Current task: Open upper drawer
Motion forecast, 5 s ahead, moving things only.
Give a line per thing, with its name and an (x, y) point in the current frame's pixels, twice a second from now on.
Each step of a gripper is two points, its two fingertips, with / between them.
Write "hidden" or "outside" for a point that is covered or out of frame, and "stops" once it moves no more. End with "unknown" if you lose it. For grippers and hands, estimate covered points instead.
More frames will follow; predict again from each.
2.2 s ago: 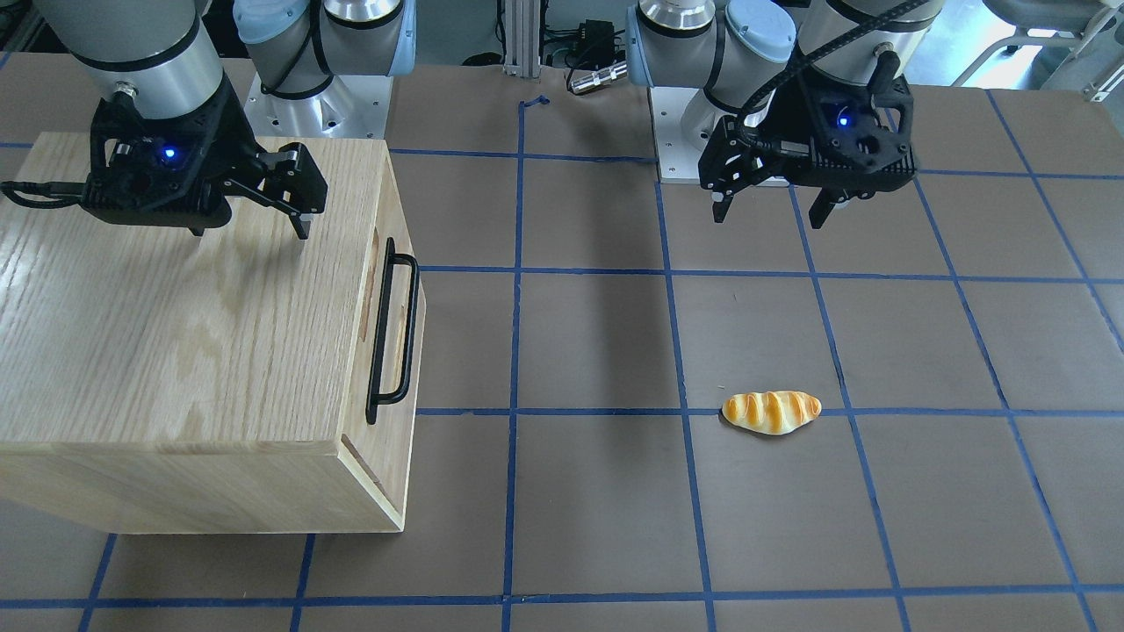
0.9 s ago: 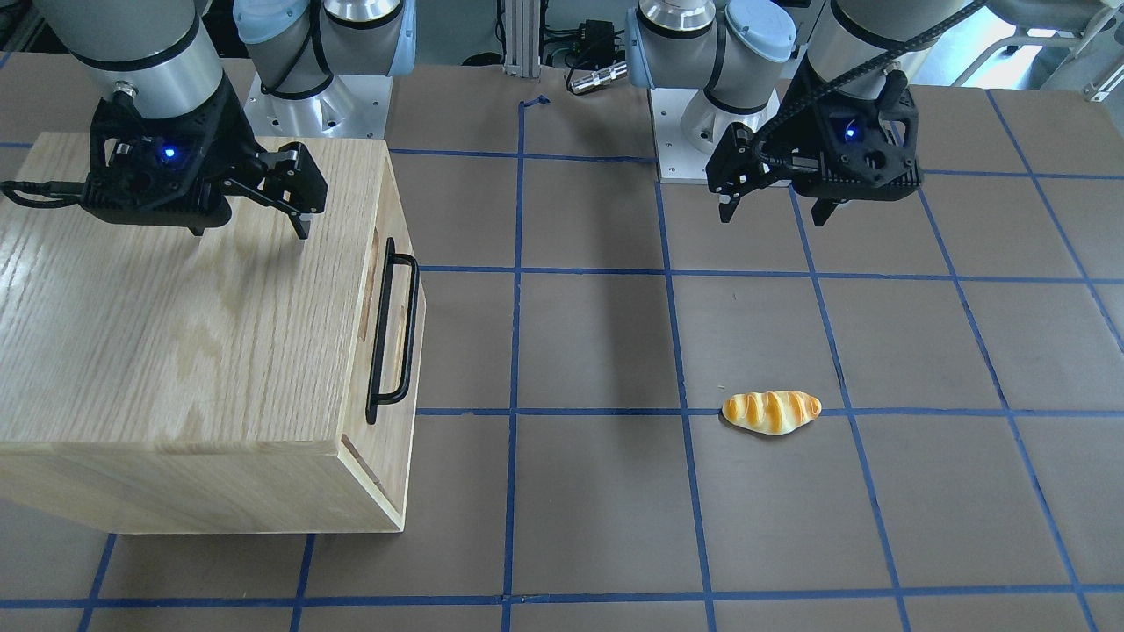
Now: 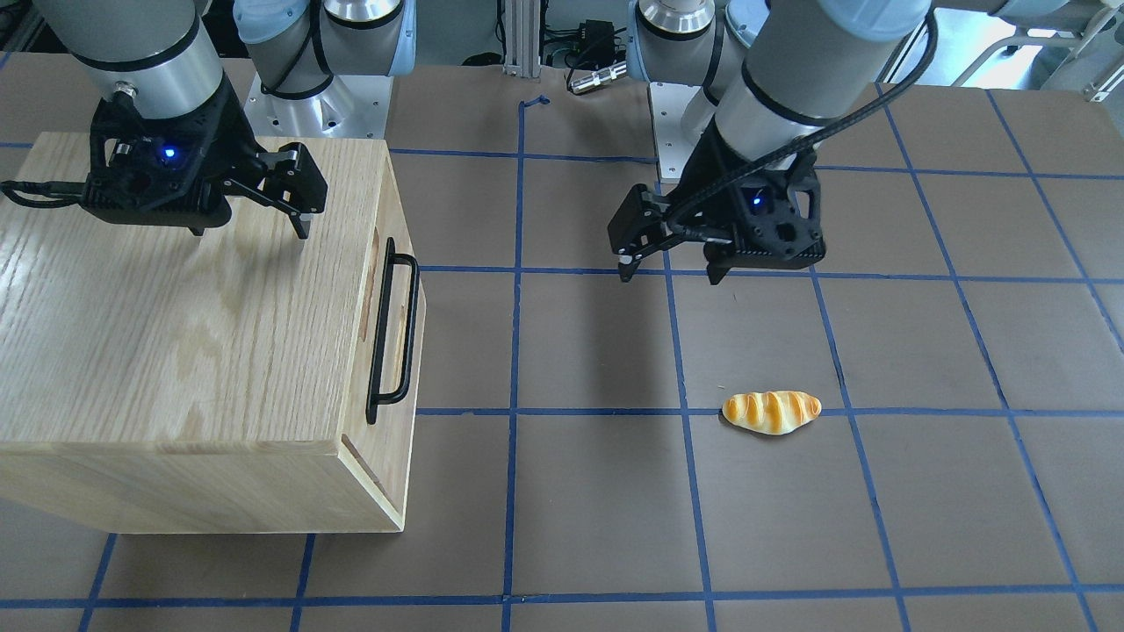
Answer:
upper wooden drawer with black handle: (281, 321) (281, 321) (281, 321) (281, 321) (282, 321) (285, 321) (287, 321) (312, 321) (342, 321) (373, 321) (403, 321)
robot's left gripper: (703, 278)/(622, 277) (568, 309)/(490, 301) (502, 318)/(426, 306) (478, 323)/(404, 308) (467, 327)/(392, 312) (467, 331)/(393, 315) (479, 339)/(405, 324) (502, 351)/(427, 334) (534, 362)/(458, 345) (580, 381)/(505, 367) (621, 384)/(548, 375)

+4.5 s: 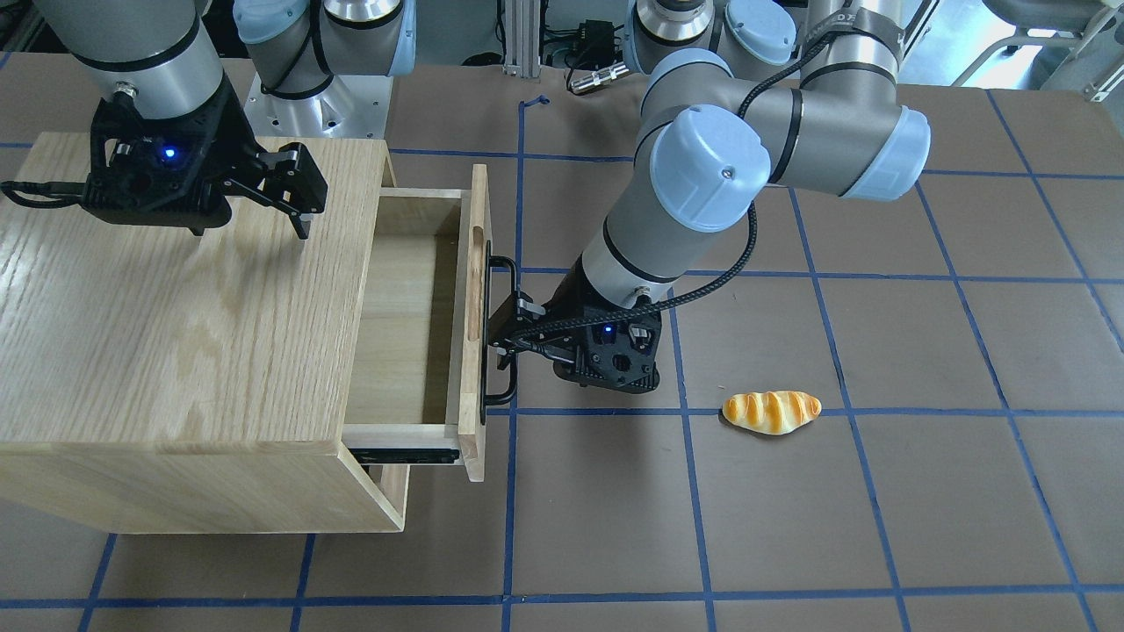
upper wooden drawer with black handle: (371, 321) (401, 321) (430, 321) (445, 321) (460, 321) stops
robot's left gripper: (578, 380)/(502, 366) (619, 384)/(547, 375) (652, 382)/(581, 375) (675, 371)/(606, 365) (701, 321)/(629, 313) (775, 241)/(691, 234) (833, 173)/(740, 169) (850, 162)/(761, 163) (877, 159)/(789, 165) (869, 163)/(780, 169) (870, 180)/(778, 184)

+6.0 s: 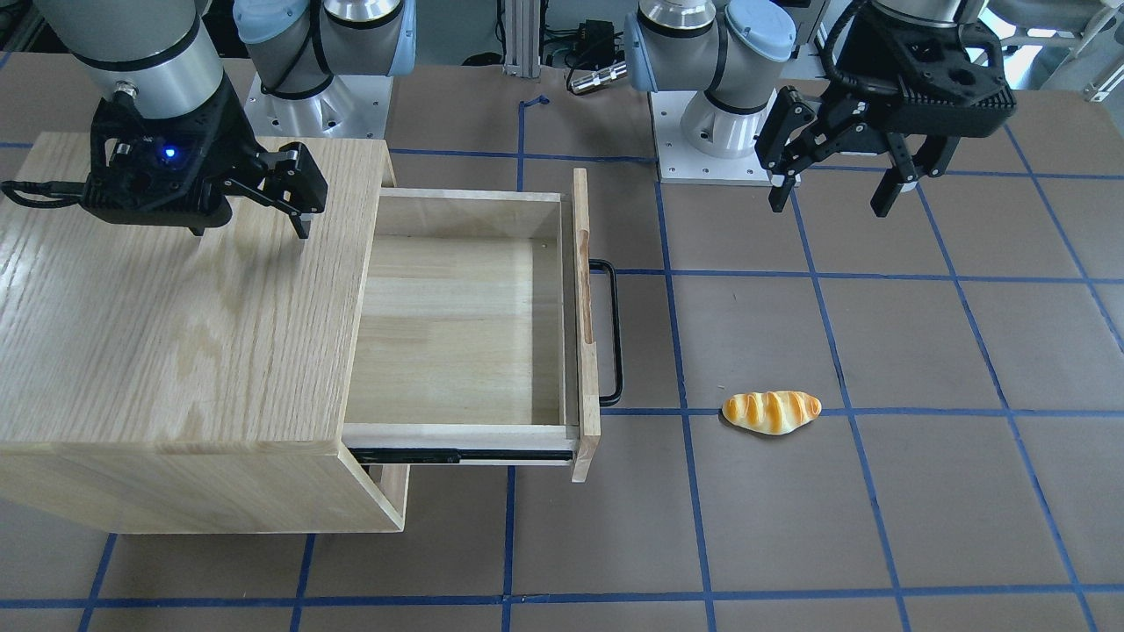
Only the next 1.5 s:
robot's left gripper: (872, 210)/(778, 207) (868, 173)/(778, 174) (861, 179)/(774, 184) (861, 182)/(773, 187)

